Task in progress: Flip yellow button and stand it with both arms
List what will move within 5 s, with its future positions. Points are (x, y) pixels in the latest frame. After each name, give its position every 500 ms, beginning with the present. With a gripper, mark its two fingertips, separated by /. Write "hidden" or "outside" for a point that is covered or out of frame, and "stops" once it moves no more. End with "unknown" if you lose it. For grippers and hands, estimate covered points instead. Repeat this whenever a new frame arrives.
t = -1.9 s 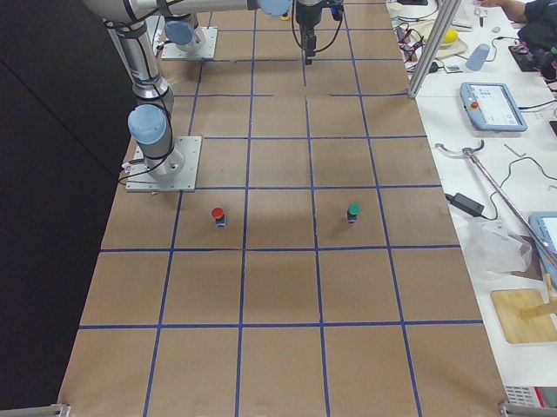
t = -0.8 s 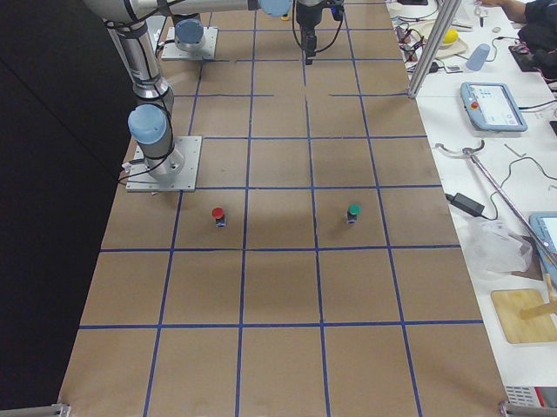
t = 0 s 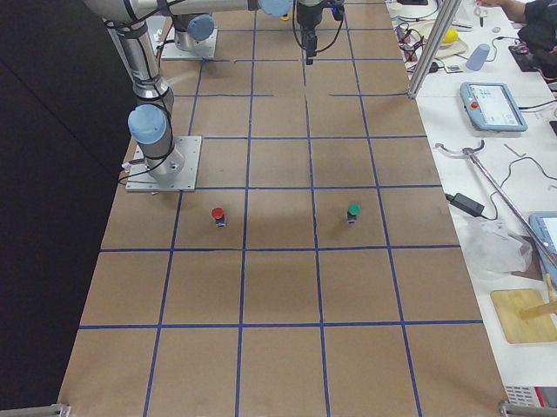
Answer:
yellow push button: hidden (284, 16) (284, 16) (284, 16) hidden hidden hidden (298, 8) hidden hidden hidden
robot's left gripper: outside/(283, 4) (288, 1)/(280, 7) (289, 5)/(280, 10) (286, 8)/(281, 11) (290, 6)/(285, 8) (293, 5)/(290, 5) (296, 0)/outside (298, 4)/outside (296, 9)/outside stops
robot's right gripper: (305, 47)/(309, 64) (308, 47)/(312, 64) (309, 48)/(313, 64) (309, 47)/(313, 64) (309, 47)/(313, 64) (309, 47)/(312, 64) (310, 48)/(313, 65) (311, 42)/(308, 66) (301, 17)/(289, 43) (301, 2)/(286, 26) outside/(286, 15)

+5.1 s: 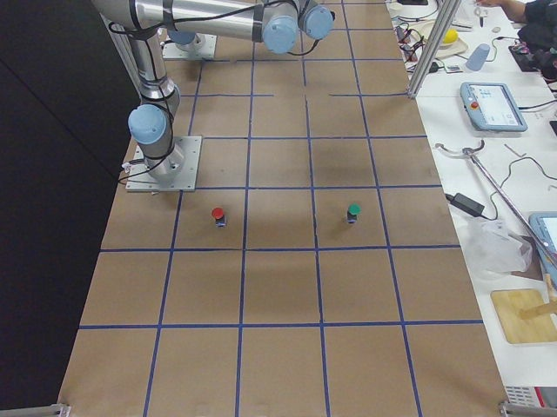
yellow push button: hidden hidden hidden hidden hidden hidden hidden hidden hidden (288, 69) (286, 86)
robot's right gripper: outside/(287, 15) outside/(290, 19) outside/(291, 16) (301, 1)/(293, 16) (301, 3)/(295, 14) (301, 2)/(295, 13) (301, 1)/(295, 12) (301, 1)/(295, 12) (307, 17)/(302, 29) (301, 49)/(299, 61) (287, 78)/(291, 88)

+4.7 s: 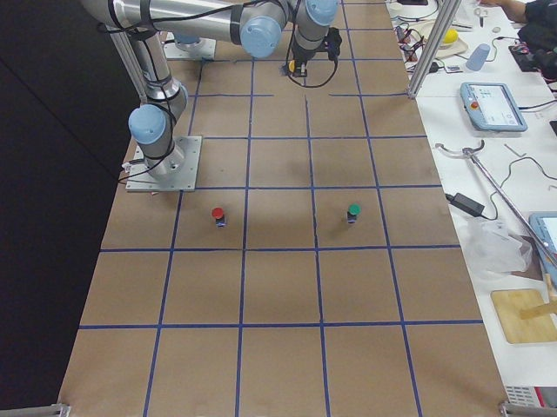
yellow push button: (288, 69) (285, 99) (286, 130) (287, 158) (288, 185) (285, 205) (282, 213) stops
robot's left gripper: outside (294, 7)/outside (288, 4)/(291, 1) outside outside outside outside outside stops
robot's right gripper: (295, 63)/(295, 74) (284, 89)/(289, 99) (286, 124)/(295, 131) (281, 173)/(293, 177) (281, 196)/(293, 196) (281, 199)/(292, 197) (278, 209)/(290, 207) (277, 208)/(294, 208) (278, 185)/(304, 191) (288, 134)/(314, 145) (292, 86)/(314, 104)

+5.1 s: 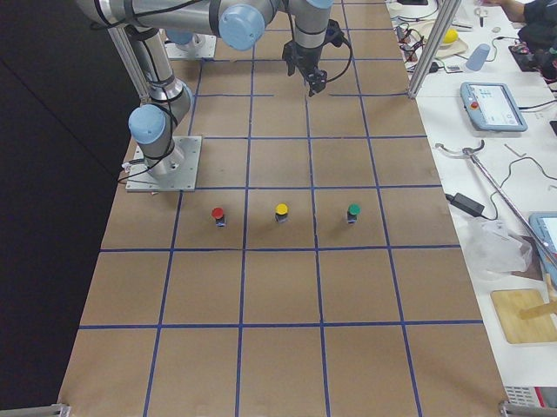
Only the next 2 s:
robot's right gripper: (292, 76)/(311, 95) (288, 58)/(298, 77) (288, 54)/(289, 71) stops

